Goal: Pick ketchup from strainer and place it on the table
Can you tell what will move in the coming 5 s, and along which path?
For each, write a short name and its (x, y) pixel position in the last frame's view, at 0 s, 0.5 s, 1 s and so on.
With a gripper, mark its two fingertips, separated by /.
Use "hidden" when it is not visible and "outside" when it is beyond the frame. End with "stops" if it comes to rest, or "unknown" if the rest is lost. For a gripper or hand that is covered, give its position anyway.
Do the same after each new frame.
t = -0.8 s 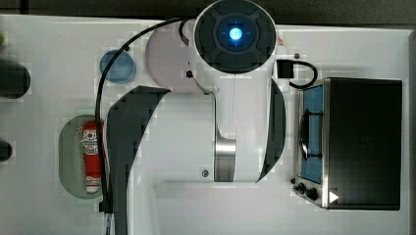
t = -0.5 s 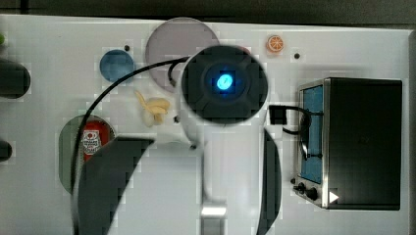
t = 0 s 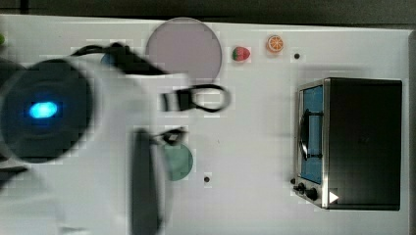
red ketchup bottle: hidden (95, 154) (95, 154) (95, 154) (95, 154) (95, 153) (99, 147) (123, 125) (148, 104) (182, 85) hidden
gripper: (167, 127)/(128, 102) (79, 148)/(38, 141) (58, 157)/(20, 157) (88, 159)/(56, 159) (105, 158)/(77, 157) (104, 152)/(85, 150) (93, 153)/(72, 149) (57, 141)/(31, 135) (89, 110)/(64, 101) (195, 83)/(175, 72) (248, 91)/(228, 79)

